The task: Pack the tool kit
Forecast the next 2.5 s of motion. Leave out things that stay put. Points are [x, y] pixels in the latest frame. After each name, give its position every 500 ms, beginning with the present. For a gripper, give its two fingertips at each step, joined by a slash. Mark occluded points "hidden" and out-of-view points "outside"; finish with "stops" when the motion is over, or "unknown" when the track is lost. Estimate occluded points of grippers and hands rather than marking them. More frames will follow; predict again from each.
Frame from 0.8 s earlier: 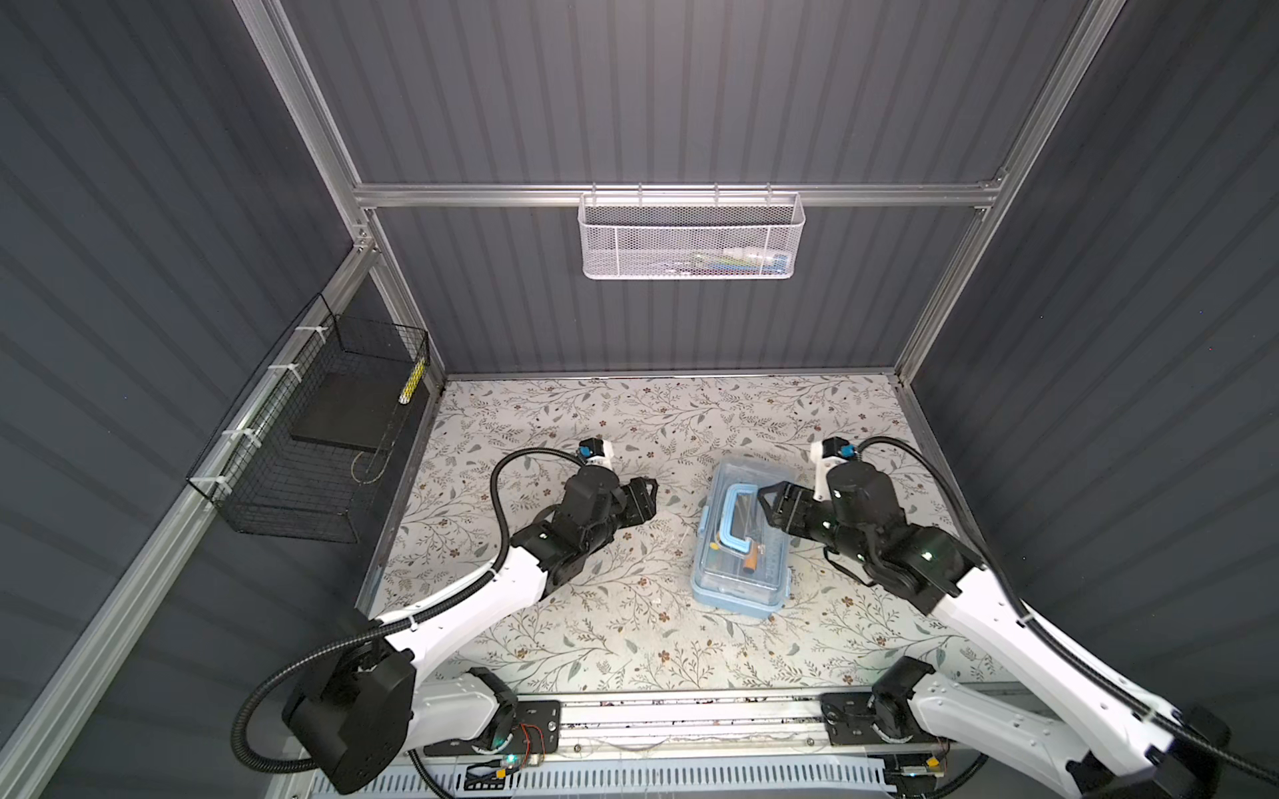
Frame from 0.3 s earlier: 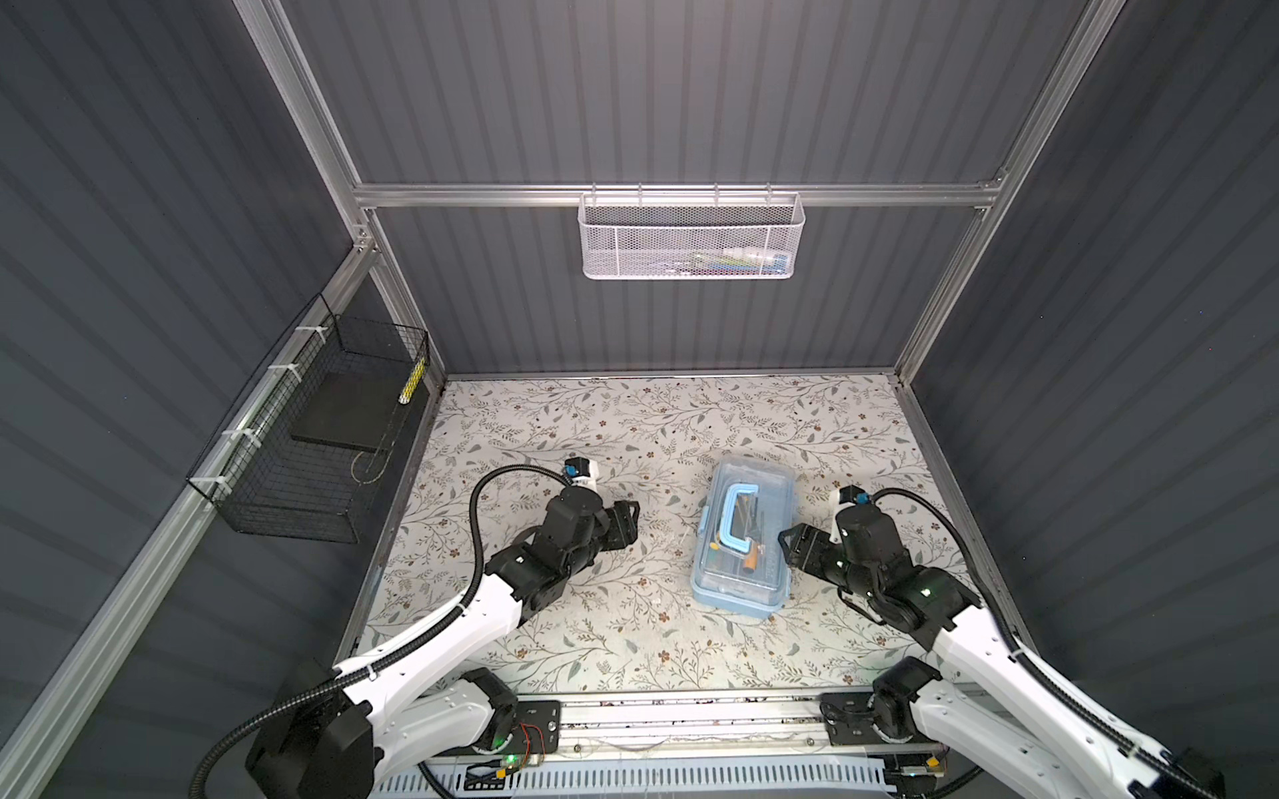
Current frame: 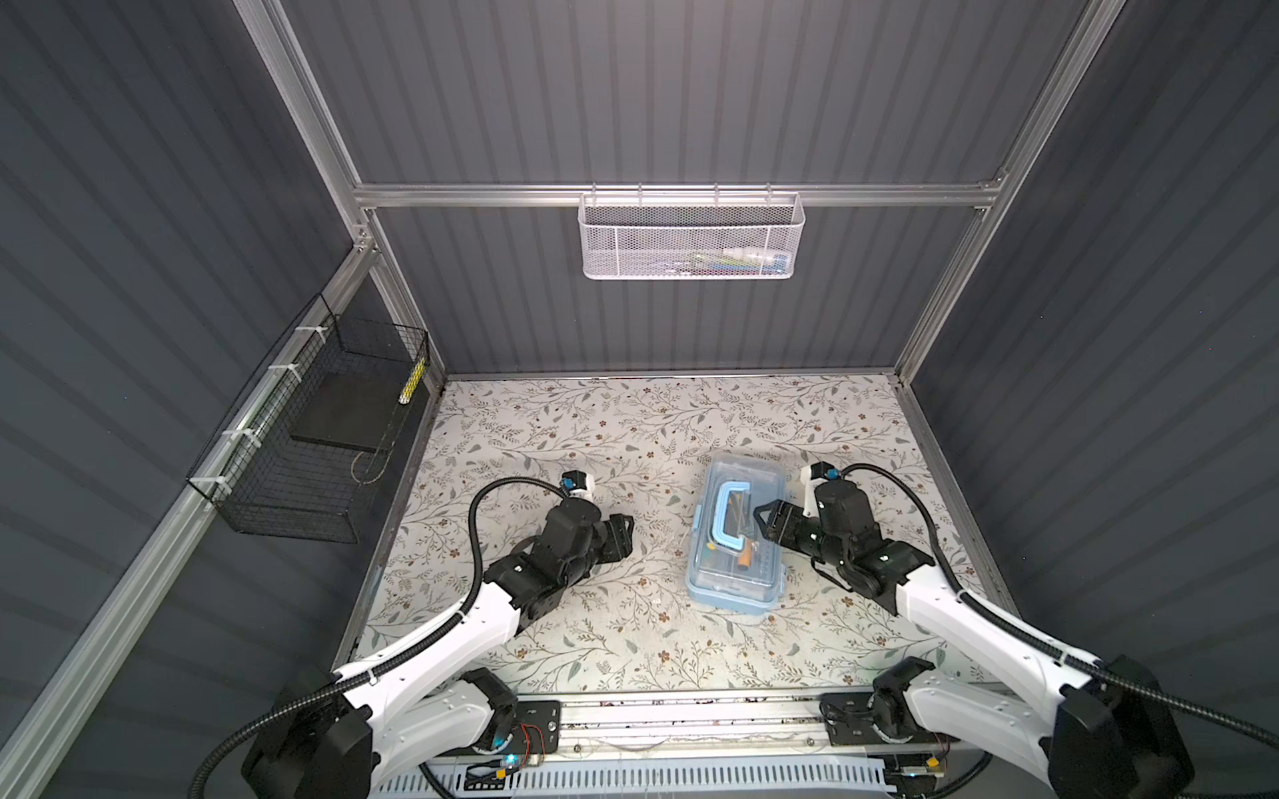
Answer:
robot's left gripper: [601, 526]/[632, 521] [592, 527]/[629, 522] [558, 489]/[612, 492] [476, 496]/[527, 487] stops
robot's right gripper: [754, 513]/[781, 523] [741, 491]/[770, 502] [777, 496]/[824, 506] [778, 520]/[832, 519] [862, 496]/[920, 515] [846, 479]/[897, 491]

